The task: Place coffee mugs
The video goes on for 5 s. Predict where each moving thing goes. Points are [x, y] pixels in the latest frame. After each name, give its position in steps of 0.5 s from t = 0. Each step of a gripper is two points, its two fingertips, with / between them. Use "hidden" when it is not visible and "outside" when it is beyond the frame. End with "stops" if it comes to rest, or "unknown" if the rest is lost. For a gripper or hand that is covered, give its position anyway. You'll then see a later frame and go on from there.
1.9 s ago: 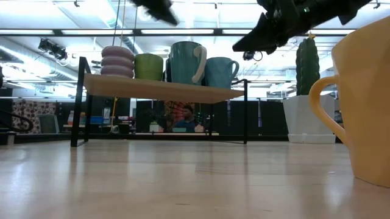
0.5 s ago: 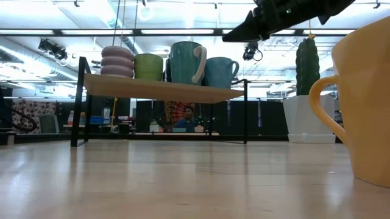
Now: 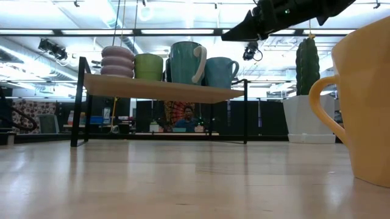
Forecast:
purple and white mug: hidden hidden hidden hidden [87, 45] [125, 45] [149, 50] [152, 58] [154, 60] stops
robot's left gripper: outside outside outside outside [74, 16]/[72, 15] [133, 22]/[132, 21] [147, 35]/[147, 35] [151, 40]/[151, 40] [152, 46]/[152, 45] stops

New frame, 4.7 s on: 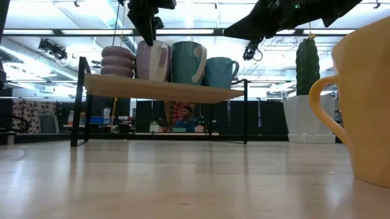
yellow mug: [370, 102] [370, 102] [370, 102] [370, 102] [370, 102] [370, 102] [370, 102] [370, 102] [370, 102] [370, 102] [335, 102]
robot's left gripper: [154, 49]/[151, 46] [153, 46]/[149, 43] [174, 14]/[171, 11] [176, 18]/[169, 10] [164, 0]/outside [119, 28]/outside [145, 33]/[123, 12] [148, 25]/[119, 7] [162, 28]/[138, 4] [157, 24]/outside [142, 12]/outside
robot's right gripper: [225, 33]/[224, 34] [226, 37]/[226, 38] [226, 43]/[226, 43] [236, 61]/[236, 61] [263, 51]/[263, 51] [343, 14]/[339, 16] [373, 28]/[357, 37] outside outside outside outside

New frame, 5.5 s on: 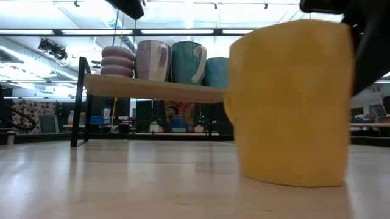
yellow mug: [291, 103] [224, 104] [166, 106] [147, 107] [143, 108] [141, 108] [138, 107] [125, 108] stops
robot's left gripper: [141, 16]/outside [136, 17]/outside outside outside [174, 40]/[178, 4] [172, 81]/[176, 66] [113, 76]/[108, 73] [87, 77]/[73, 74] [95, 81]/[68, 74] [103, 83]/[85, 60] [146, 53]/[153, 29]
robot's right gripper: [359, 87]/[341, 100] [281, 121]/[274, 130] [208, 123]/[209, 133] [235, 119]/[233, 124] [287, 98]/[285, 97] [297, 95]/[295, 96] [292, 87]/[290, 89] [290, 81]/[287, 85] [289, 79]/[286, 83] stops

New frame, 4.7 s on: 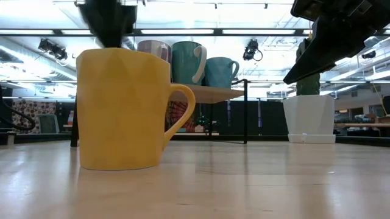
yellow mug: [127, 108] [127, 108] [127, 108] [145, 109] [131, 109] [111, 108] [111, 108] [112, 108] [118, 109] [124, 91] [112, 43]
robot's left gripper: [113, 60]/[107, 31] [170, 40]/[182, 10] [158, 72]/[168, 53] [153, 75]/[153, 69] [75, 64]/[69, 62] [81, 70]/[55, 61] [119, 58]/[112, 36] [135, 57]/[134, 35] [137, 87]/[135, 77] [131, 80]/[130, 78] [114, 14]/[113, 12]
robot's right gripper: [289, 79]/[286, 83] [288, 78]/[285, 82] [287, 75]/[284, 79] [287, 74]/[283, 79] [287, 71]/[283, 76] [288, 71]/[284, 76] [287, 70]/[283, 75] [286, 69]/[282, 74] [285, 67]/[281, 73] stops

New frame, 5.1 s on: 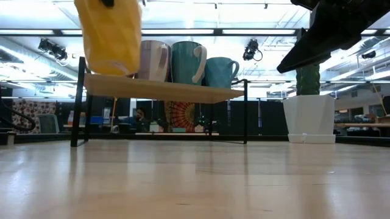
yellow mug: [110, 33] [113, 36] [114, 43] [115, 49] [116, 51] [117, 53] stops
robot's left gripper: [113, 9]/[113, 7] [120, 17]/[121, 16] [121, 32]/[122, 32] [123, 39]/[123, 39] [124, 42]/[125, 42] [124, 43]/[126, 42] [123, 43]/[127, 42] [124, 43]/[128, 42] [124, 43]/[127, 42] [125, 40]/[127, 39] [126, 37]/[127, 36]

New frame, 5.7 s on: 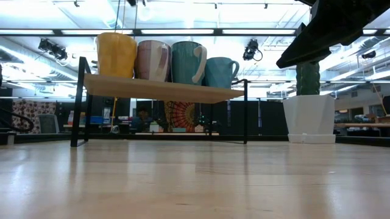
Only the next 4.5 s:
robot's left gripper: [135, 9]/[134, 6] [120, 28]/[111, 30] [119, 39]/[111, 43] [113, 44]/[113, 44] [123, 25]/[123, 25] outside outside outside [75, 3]/[75, 3] [79, 25]/[79, 25]
robot's right gripper: [283, 60]/[279, 66] [282, 58]/[278, 65] [282, 58]/[278, 65] [282, 58]/[278, 65] [283, 58]/[278, 65] [285, 52]/[279, 59] [275, 23]/[271, 31] [292, 22]/[289, 29] [301, 39]/[298, 45] [300, 60]/[298, 65]

